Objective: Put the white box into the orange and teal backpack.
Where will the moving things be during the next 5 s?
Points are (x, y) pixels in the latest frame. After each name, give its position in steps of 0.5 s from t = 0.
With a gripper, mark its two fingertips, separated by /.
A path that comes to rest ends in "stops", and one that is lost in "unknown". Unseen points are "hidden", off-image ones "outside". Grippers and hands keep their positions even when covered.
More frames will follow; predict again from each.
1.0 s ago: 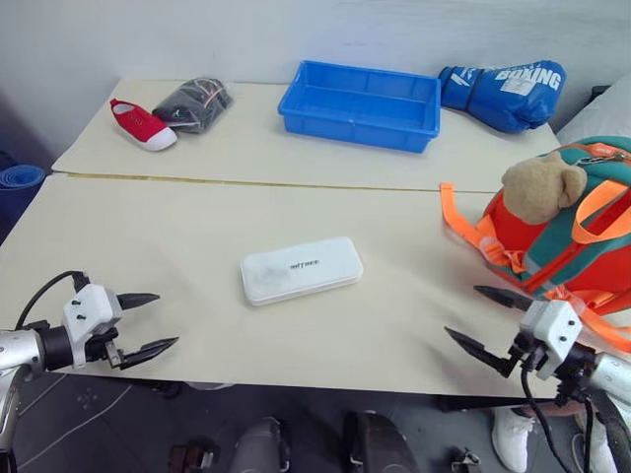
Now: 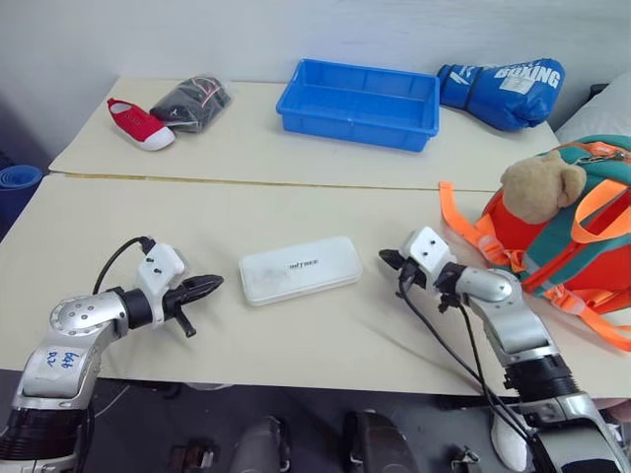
white plastic box: (301, 270) (297, 274) (311, 294) (318, 298) (318, 298) (319, 297) (324, 297) (330, 267) (337, 287) (308, 261) (248, 231)
orange and teal backpack: (576, 229) (576, 229) (576, 229) (576, 229) (576, 229) (576, 229) (576, 229) (576, 229) (576, 229) (562, 219) (490, 237)
tan plush keychain: (541, 188) (541, 188) (541, 188) (543, 189) (550, 191) (550, 191) (550, 191) (550, 191) (550, 191) (507, 175) (406, 217)
left gripper: (223, 279)/(224, 281) (235, 281)/(236, 284) (247, 293)/(247, 296) (248, 292)/(254, 300) (260, 283)/(266, 280) (277, 290)/(290, 282) (293, 296)/(304, 290) (299, 282)/(306, 276) (304, 300)/(312, 297) (279, 277)/(287, 272) (226, 249)/(233, 242)
right gripper: (380, 252)/(379, 254) (356, 269)/(356, 272) (374, 302)/(374, 305) (397, 315)/(397, 317) (393, 307)/(393, 309) (382, 306)/(382, 309) (390, 315)/(390, 318) (506, 344)/(476, 362) (600, 264)/(538, 284) (491, 231)/(479, 230) (405, 270)/(400, 273)

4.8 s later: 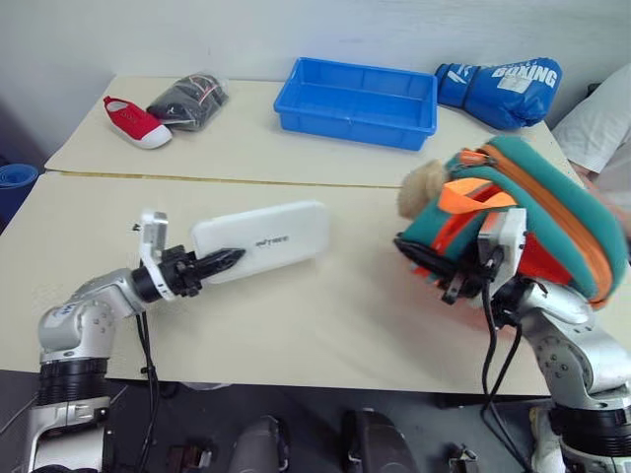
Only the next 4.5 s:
white plastic box: (261, 241) (228, 215) (310, 215) hidden hidden hidden hidden hidden hidden hidden
orange and teal backpack: (518, 225) (449, 256) (455, 251) (457, 249) (459, 247) (461, 245) (461, 242) (462, 243) (467, 247) (472, 246)
tan plush keychain: (424, 190) (379, 258) (407, 262) (408, 260) (408, 258) (404, 249) (404, 241) (385, 242) (351, 257) (338, 266)
left gripper: (240, 257)/(246, 251) (206, 236)/(212, 228) (272, 238)/(281, 233) (317, 219)/(320, 235) (362, 200)/(359, 237) (364, 193)/(362, 238) (383, 207)/(386, 252) (366, 225)/(376, 254) (338, 244)/(347, 264) (325, 253)/(335, 271)
right gripper: (400, 237)/(393, 239) (412, 318)/(409, 324) (425, 305)/(422, 309) (422, 303)/(419, 307) (418, 300)/(415, 304) (414, 293)/(411, 297) (410, 289)/(406, 293) (421, 288)/(417, 292) (451, 286)/(447, 290) (467, 281)/(462, 285)

